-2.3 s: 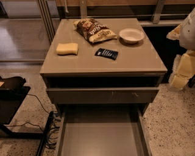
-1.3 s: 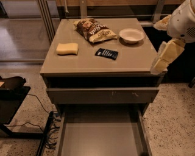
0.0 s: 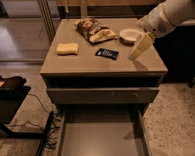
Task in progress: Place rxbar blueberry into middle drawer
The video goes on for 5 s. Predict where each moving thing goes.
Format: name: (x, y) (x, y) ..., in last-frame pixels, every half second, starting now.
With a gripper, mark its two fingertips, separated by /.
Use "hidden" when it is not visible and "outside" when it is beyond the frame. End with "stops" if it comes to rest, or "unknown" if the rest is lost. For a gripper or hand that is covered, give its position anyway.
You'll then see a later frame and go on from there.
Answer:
robot gripper with yellowish fingers: (130, 58)/(137, 23) (124, 58)/(130, 28) (117, 57)/(123, 31) (113, 58)/(120, 35) (111, 60)/(118, 38) (109, 62)/(118, 41) (108, 64)/(116, 43) (107, 62)/(114, 47) (107, 60)/(111, 51) (107, 59)/(110, 54) (109, 58)/(111, 53)

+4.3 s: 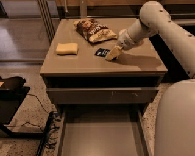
dark blue rxbar blueberry bar: (106, 54) (107, 54) (108, 55) (110, 57) (117, 63) (125, 72) (125, 88) (122, 101) (120, 105) (117, 110) (114, 117)
robot gripper with yellowish fingers: (107, 59)/(109, 54) (108, 58)/(111, 54) (110, 58)/(112, 53) (112, 59)/(115, 54) (121, 66)/(123, 59) (129, 77)/(132, 68) (128, 94)/(132, 84) (125, 107)/(129, 97) (122, 111)/(125, 101) (118, 115)/(122, 107) (115, 121)/(119, 113)

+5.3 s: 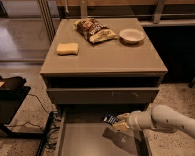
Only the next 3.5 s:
dark blue rxbar blueberry bar: (112, 121) (110, 124) (109, 128) (108, 132) (107, 133) (108, 134) (109, 135) (110, 135)
robot gripper with yellowish fingers: (113, 125)/(117, 117) (112, 129)/(115, 121) (110, 133)/(114, 124) (109, 136)/(113, 127) (108, 137)/(113, 128) (108, 137)/(113, 128) (108, 138)/(114, 127) (108, 146)/(119, 121)

